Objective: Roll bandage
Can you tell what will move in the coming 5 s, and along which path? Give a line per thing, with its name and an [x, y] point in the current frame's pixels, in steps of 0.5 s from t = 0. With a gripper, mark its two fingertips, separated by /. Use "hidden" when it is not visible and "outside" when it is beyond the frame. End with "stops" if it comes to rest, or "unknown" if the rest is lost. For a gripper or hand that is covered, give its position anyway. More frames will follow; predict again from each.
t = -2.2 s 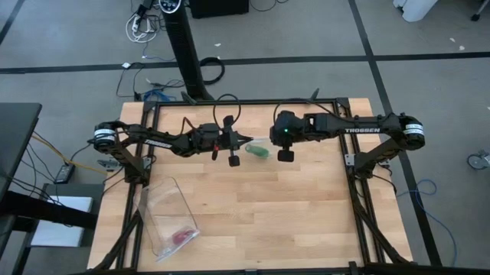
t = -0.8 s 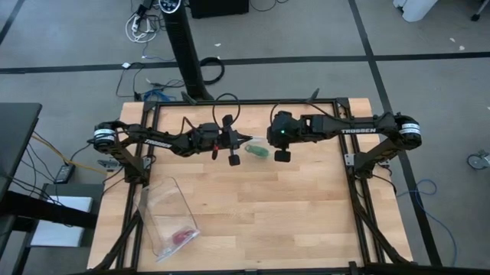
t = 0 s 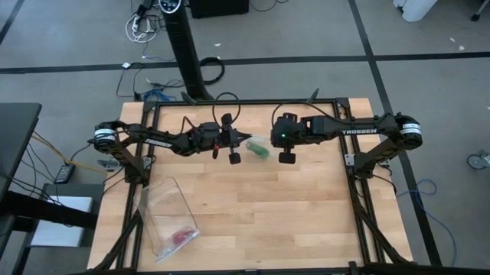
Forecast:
zip bag with green bandage: [260, 146] [260, 146] [258, 142] [252, 144] [246, 157] [247, 156] [255, 150] [256, 154] [257, 154] [260, 153] [265, 150]
clear plastic container: [168, 217] [168, 217] [168, 217] [168, 217] [168, 217] [168, 217] [168, 217] [168, 217] [168, 217] [187, 210] [207, 196]
zip bag with pink bandage: [179, 240] [179, 240] [179, 240] [179, 240] [179, 240] [179, 240] [179, 240] [179, 240] [179, 240] [206, 226] [230, 209]
robot's left gripper: [251, 135]/[251, 135] [251, 135]/[251, 135] [251, 134]/[251, 134] [242, 139]/[242, 139] [242, 146]/[242, 146] [241, 148]/[241, 148] [208, 158]/[207, 162] [175, 190]/[175, 191] [179, 199]/[179, 200] [198, 191]/[198, 191] [217, 178]/[217, 178]
robot's right gripper: [278, 141]/[278, 139] [284, 144]/[284, 142] [285, 146]/[286, 140] [283, 145]/[286, 135] [259, 155]/[260, 147] [257, 148]/[258, 148] [261, 144]/[261, 144] [262, 144]/[262, 144] [263, 145]/[263, 145] [264, 144]/[264, 144] [275, 138]/[275, 138]

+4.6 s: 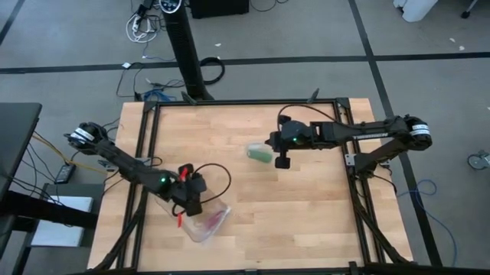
zip bag with green bandage: [260, 153] [266, 150] [271, 147] [274, 146] [276, 146] [276, 147] [274, 144] [266, 160] [258, 179] [253, 180] [250, 178]
clear plastic container: [191, 208] [211, 193] [227, 181] [227, 181] [227, 181] [232, 180] [242, 176] [247, 174] stops
zip bag with pink bandage: [213, 223] [235, 206] [252, 192] [252, 192] [252, 192] [254, 193] [259, 195] stops
robot's left gripper: [203, 189]/[203, 189] [221, 176]/[221, 176] [234, 167]/[234, 167] [226, 162]/[226, 162] [192, 189]/[192, 189] [193, 182]/[193, 182] [208, 167]/[208, 167] [217, 154]/[217, 154] [219, 150]/[219, 150] stops
robot's right gripper: [265, 143]/[265, 143] [277, 137]/[277, 137] [281, 138]/[281, 138] [284, 137]/[284, 137] [284, 137]/[284, 137] [284, 137]/[284, 137] [284, 137]/[284, 137] [276, 143]/[276, 143] [263, 168]/[263, 168] [255, 172]/[255, 172] [254, 168]/[254, 168]

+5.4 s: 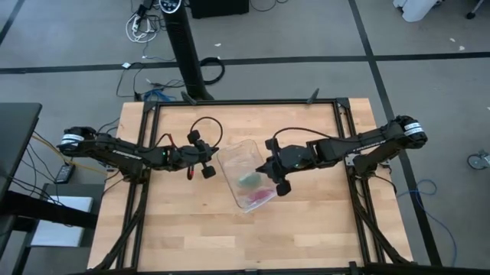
zip bag with green bandage: [249, 179] [252, 186] [251, 185] [252, 184] [253, 184] [251, 174] [251, 172] [269, 165] [277, 156] [277, 156] [263, 144]
clear plastic container: [247, 174] [247, 174] [247, 174] [247, 174] [247, 174] [244, 165] [244, 162] [262, 156] [272, 148] [272, 148] [256, 137]
zip bag with pink bandage: [260, 196] [260, 196] [260, 196] [260, 196] [260, 196] [262, 183] [262, 180] [279, 174] [287, 167] [287, 167] [273, 152]
robot's left gripper: [219, 149]/[219, 149] [219, 149]/[219, 149] [218, 146]/[218, 146] [216, 172]/[216, 173] [223, 192]/[223, 192] [225, 190]/[225, 190] [229, 197]/[229, 197] [255, 184]/[255, 184] [258, 163]/[258, 163] [254, 161]/[254, 161] [249, 163]/[249, 163]
robot's right gripper: [257, 170]/[257, 170] [261, 185]/[261, 185] [257, 190]/[255, 186] [269, 189]/[266, 180] [276, 205]/[276, 205] [277, 179]/[277, 178] [283, 170]/[283, 170] [285, 171]/[285, 171] [282, 195]/[282, 195] [300, 167]/[300, 167] [292, 146]/[292, 146]

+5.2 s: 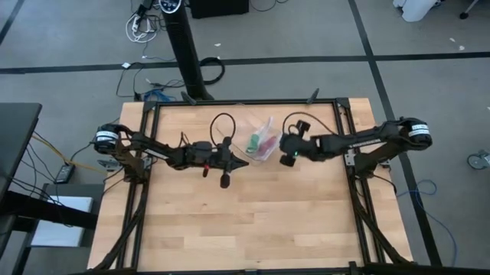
zip bag with green bandage: [257, 139] [263, 129] [270, 120] [274, 114] [273, 112] [271, 109] stops
clear plastic container: [250, 133] [255, 127] [260, 121] [264, 117] stops
zip bag with pink bandage: [267, 146] [275, 135] [283, 124] [289, 117] [289, 113] [287, 107] stops
robot's left gripper: [248, 164]/[248, 164] [251, 163]/[251, 163] [270, 145]/[270, 145] [278, 128]/[278, 129] [260, 129]/[260, 129] [233, 129]/[233, 130] [207, 148]/[207, 148] [202, 153]/[202, 153] [196, 157]/[196, 157] [192, 150]/[192, 150] [192, 149]/[192, 149]
robot's right gripper: [283, 139]/[283, 139] [285, 134]/[285, 134] [285, 146]/[285, 146] [286, 148]/[286, 148] [287, 134]/[287, 134] [287, 126]/[287, 126] [279, 149]/[279, 149] [293, 151]/[293, 151] [303, 161]/[303, 161] [304, 158]/[304, 158] [303, 156]/[303, 155]

